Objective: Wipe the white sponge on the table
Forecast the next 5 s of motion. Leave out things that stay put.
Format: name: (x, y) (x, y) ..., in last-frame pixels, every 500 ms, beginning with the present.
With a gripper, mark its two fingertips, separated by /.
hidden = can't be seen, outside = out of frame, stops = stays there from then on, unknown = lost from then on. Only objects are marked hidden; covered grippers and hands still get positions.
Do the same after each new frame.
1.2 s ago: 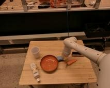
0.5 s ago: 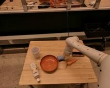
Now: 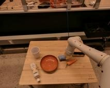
blue-gray sponge: (63, 58) (64, 57) (65, 57) (65, 56) (65, 56) (64, 55) (65, 55) (64, 55) (64, 54) (64, 54) (64, 53)
robot gripper: (67, 59)/(66, 57) (68, 59)/(67, 56) (68, 58)/(67, 56) (68, 58)/(67, 55) (68, 58)/(67, 55) (67, 57)/(67, 55) (67, 57)/(67, 54) (67, 57)/(67, 54) (67, 56)/(67, 53) (66, 55)/(66, 53) (66, 55)/(66, 52)

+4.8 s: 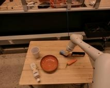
robot gripper: (66, 55)/(66, 52) (65, 54)/(65, 52) (64, 55)/(65, 52) (64, 55)/(64, 52) (63, 56)/(64, 52) stops

